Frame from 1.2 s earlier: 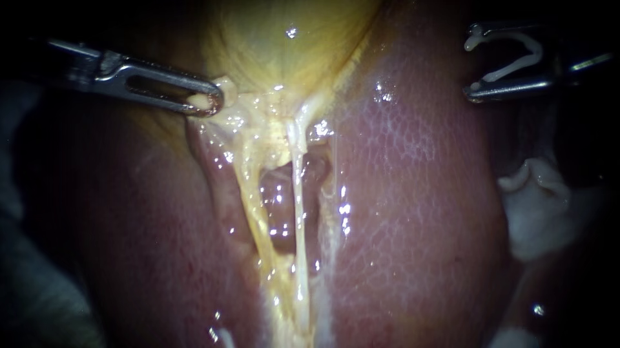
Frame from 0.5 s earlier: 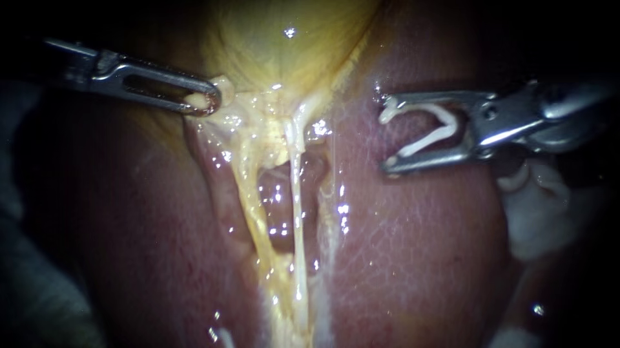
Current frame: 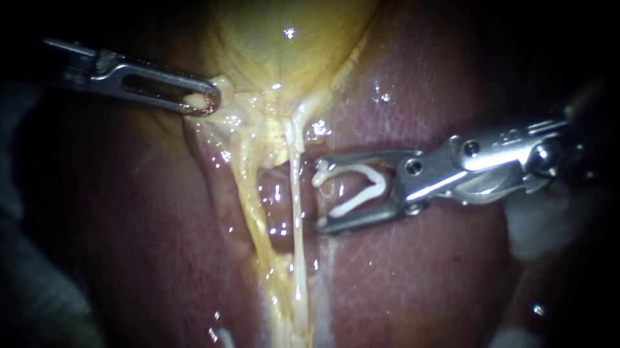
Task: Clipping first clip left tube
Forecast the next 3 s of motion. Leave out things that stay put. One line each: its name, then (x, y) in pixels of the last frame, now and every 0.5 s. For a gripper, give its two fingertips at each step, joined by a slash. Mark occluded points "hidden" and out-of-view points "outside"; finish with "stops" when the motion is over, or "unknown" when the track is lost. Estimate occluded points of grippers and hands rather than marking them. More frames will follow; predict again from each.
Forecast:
white surgical clip: (351, 189) (329, 208) (308, 227) (285, 235) (265, 250) (256, 269) (256, 276)
right gripper: (315, 163)/(316, 228) (298, 187)/(297, 244) (281, 210)/(278, 260) (258, 217)/(254, 268) (237, 232)/(234, 285) (225, 254)/(224, 304) (224, 263)/(223, 307)

